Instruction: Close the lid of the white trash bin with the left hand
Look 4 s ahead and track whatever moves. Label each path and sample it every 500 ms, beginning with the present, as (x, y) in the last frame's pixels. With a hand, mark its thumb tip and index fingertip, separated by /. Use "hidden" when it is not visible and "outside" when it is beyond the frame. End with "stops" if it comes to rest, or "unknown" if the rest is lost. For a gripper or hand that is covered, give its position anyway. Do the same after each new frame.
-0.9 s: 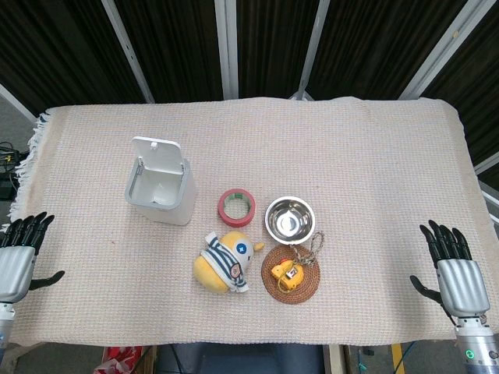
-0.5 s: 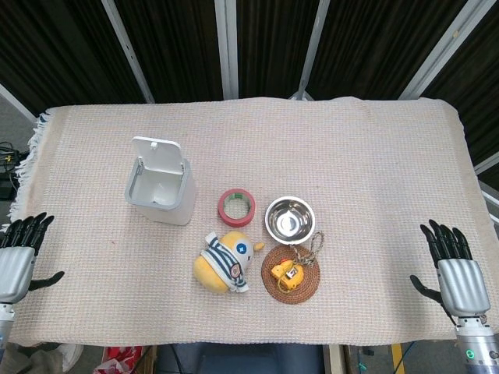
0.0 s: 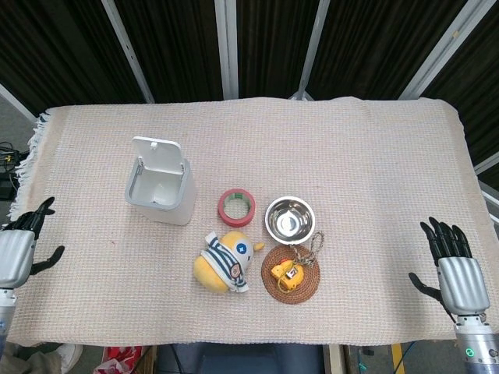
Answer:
white trash bin lid: (159, 155) (159, 155) (159, 155) (159, 156) (160, 163) (157, 175) (158, 181) stops
left robot hand: (62, 247)/(53, 198) (77, 186)/(84, 147) (121, 157)/(133, 123) (142, 154)/(155, 136) (140, 165)/(153, 155) (133, 186)/(146, 178) (136, 197)/(149, 189) (137, 197)/(150, 191) (134, 207)/(143, 164)

